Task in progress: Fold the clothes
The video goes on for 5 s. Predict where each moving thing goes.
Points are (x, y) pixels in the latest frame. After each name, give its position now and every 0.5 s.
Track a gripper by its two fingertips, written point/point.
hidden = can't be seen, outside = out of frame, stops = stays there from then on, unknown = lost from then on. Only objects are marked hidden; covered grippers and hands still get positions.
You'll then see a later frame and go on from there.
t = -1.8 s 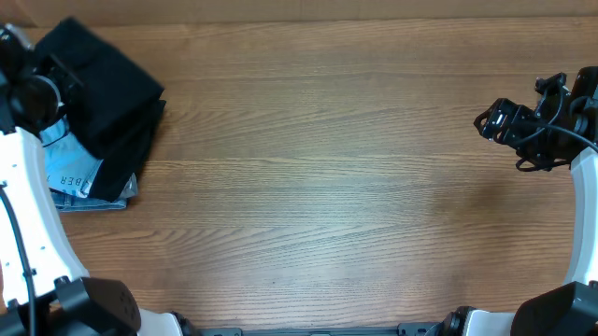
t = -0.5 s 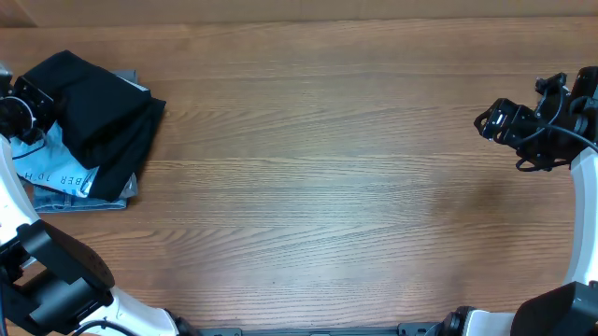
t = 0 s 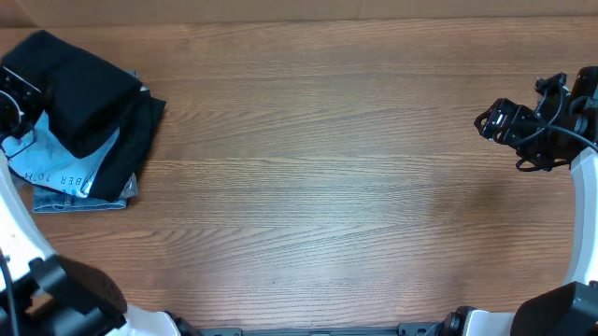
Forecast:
black folded garment: (92, 106) (92, 125) (91, 130) (90, 135) stops
robot's left gripper: (49, 84)/(50, 82) (43, 103)/(44, 101) (46, 127)/(47, 125) (31, 160)/(53, 118) (4, 116)/(23, 79) (48, 121)/(48, 121) (58, 152)/(58, 152) (68, 128)/(68, 128) (103, 153)/(103, 153) (71, 100)/(71, 100) (121, 110)/(122, 110)

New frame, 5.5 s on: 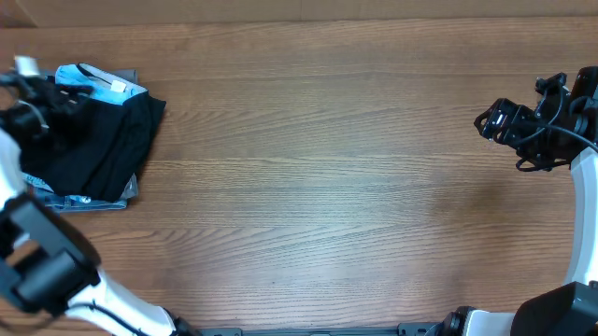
robot's left gripper: (87, 88)/(88, 86) (25, 145)/(25, 145) (28, 183)/(29, 183) (35, 197)/(35, 196) outside (16, 170)/(16, 170) (24, 178)/(24, 178) (26, 154)/(26, 154) (19, 146)/(19, 145) (29, 162)/(29, 162) (66, 126)/(68, 119)

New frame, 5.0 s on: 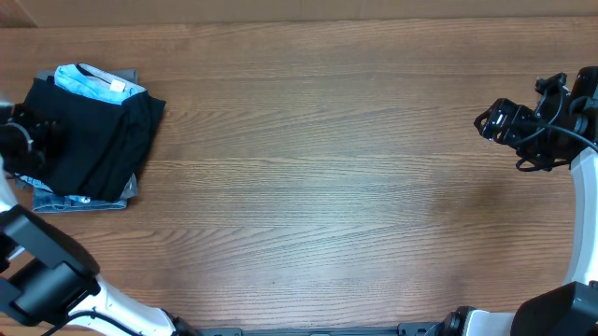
robot's left gripper: (66, 126)/(68, 119) (169, 105)/(194, 77) (250, 110)/(287, 96) (259, 113)/(297, 101) stops
robot's right gripper: (475, 127)/(515, 147) (475, 127)/(515, 147) (475, 127)/(515, 147) (475, 127)/(514, 147) (405, 132)/(450, 133) (420, 226)/(473, 189) (445, 270)/(503, 239) (418, 205)/(472, 181) (414, 189)/(467, 171) (409, 189)/(457, 175) (404, 195)/(450, 183)

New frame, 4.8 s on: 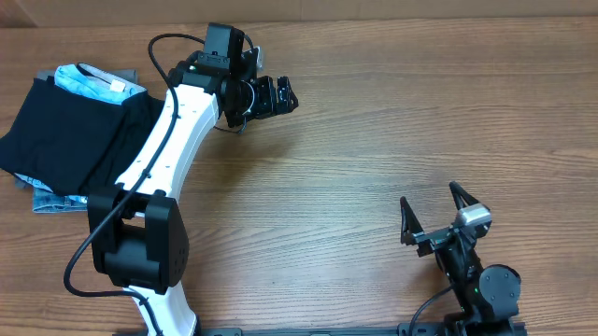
robot's left gripper: (258, 113)/(297, 101) (258, 113)/(297, 101) (258, 113)/(297, 101) (245, 98)/(288, 87) (191, 104)/(247, 94) (158, 177)/(216, 168) (180, 184)/(228, 180) (182, 191)/(225, 189) (174, 197)/(219, 195) (170, 197)/(221, 201) (170, 197)/(221, 201)

